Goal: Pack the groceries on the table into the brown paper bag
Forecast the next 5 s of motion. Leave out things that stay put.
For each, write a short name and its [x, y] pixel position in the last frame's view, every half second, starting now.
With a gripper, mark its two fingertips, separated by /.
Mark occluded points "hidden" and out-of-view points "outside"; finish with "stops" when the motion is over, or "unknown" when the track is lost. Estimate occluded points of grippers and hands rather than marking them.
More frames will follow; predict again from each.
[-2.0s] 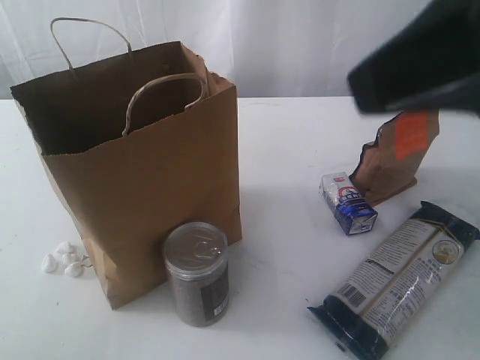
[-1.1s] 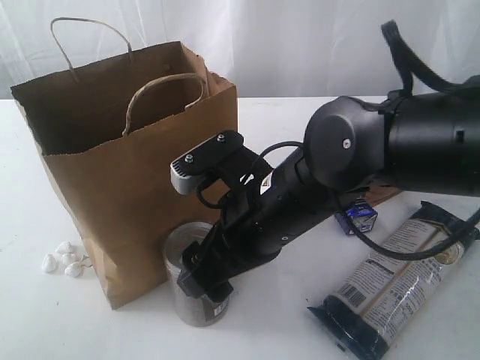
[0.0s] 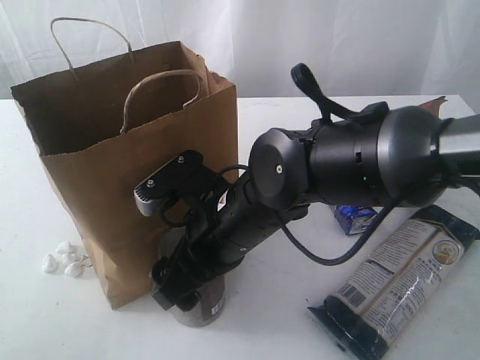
clear jar with silver lid: [193, 274] [195, 288] [182, 286] [72, 157] [37, 67] [113, 38] [153, 82] [158, 119] [145, 121] [120, 125] [93, 132]
black robot gripper: [187, 306]/[169, 263] [191, 304]/[169, 263] [197, 311]/[163, 259] [78, 164]/[61, 123] [37, 62]/[27, 32] [110, 31]/[96, 9] [149, 79]/[130, 56] [155, 119]/[136, 92] [141, 122]/[121, 94] [113, 131]/[95, 99] [76, 144]/[63, 107]

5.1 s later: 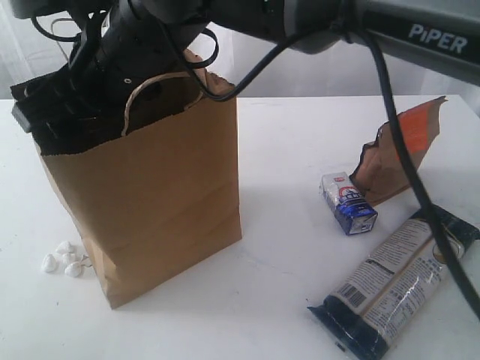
black robot gripper: [69, 146]/[56, 109] [66, 139]/[48, 98] [64, 132]/[40, 87] [61, 126]/[34, 79] outside outside outside [358, 214]/[330, 163] [355, 206]/[349, 167] [337, 211]/[361, 189] [321, 215]/[365, 197]

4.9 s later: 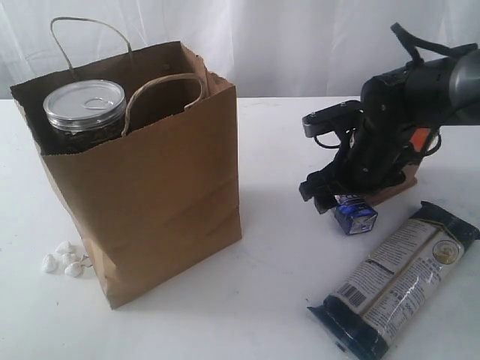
small blue and white carton: [348, 203] [341, 205] [340, 190] [347, 98] [306, 40] [229, 37] [178, 44] [169, 64] [159, 84] hidden hidden
black robot gripper: [322, 212]/[367, 193] [316, 227]/[355, 210] [322, 206]/[357, 192] [331, 114]/[366, 103] [286, 55]/[325, 43] [205, 49]/[247, 36] [153, 52]/[198, 39] [145, 71]/[190, 59] [137, 90]/[182, 79] [127, 86]/[189, 72] outside

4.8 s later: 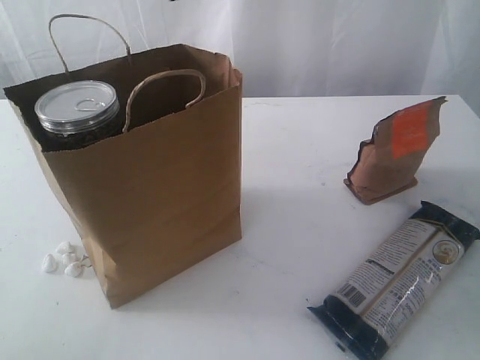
black robot gripper: outside outside [351, 98]/[424, 116] [368, 105]/[439, 122] [385, 112]/[455, 128] [379, 162]/[389, 144] [373, 226]/[338, 185] [375, 213]/[361, 188] [377, 154]/[402, 157] [379, 96]/[443, 126] [391, 125]/[426, 137]

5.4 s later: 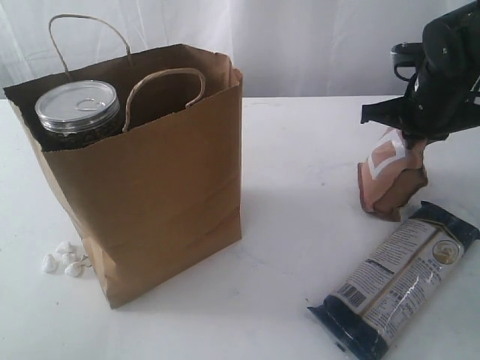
brown pouch with orange label: [395, 169] [378, 155] [360, 187] [331, 241] [285, 289] [266, 312] [264, 315] [259, 311] [276, 278] [307, 154] [266, 63]
black robot gripper: [409, 148]/[411, 141] [382, 135]/[386, 125] [361, 170]/[366, 155] [335, 239]/[340, 222] [295, 311]/[301, 291] [276, 349]/[287, 329] [262, 353]/[287, 341] [253, 338]/[287, 340] [274, 305]/[314, 301] [307, 172]/[346, 163] [265, 67]/[294, 59]

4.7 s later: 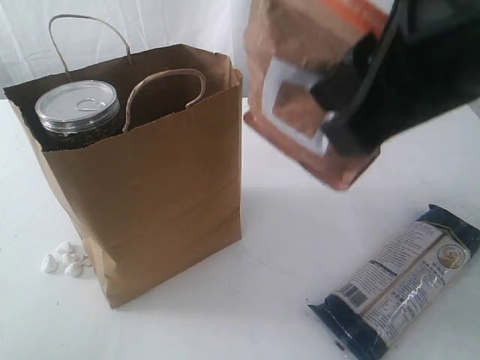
clear jar with silver lid: [82, 130] [82, 130] [82, 130] [81, 130] [81, 131] [75, 132] [72, 134] stops
brown pouch with orange label: [319, 84] [231, 50] [161, 30] [166, 52] [168, 69] [166, 79] [146, 98] [137, 107] stops
black robot gripper: [319, 94]/[356, 86] [229, 50]/[252, 40] [157, 24]/[170, 11] [171, 66]/[181, 47] [172, 91]/[187, 71] [171, 103]/[187, 82] [175, 109]/[162, 85] [182, 59]/[158, 41] outside [394, 25]/[353, 11] [416, 64]/[375, 45]

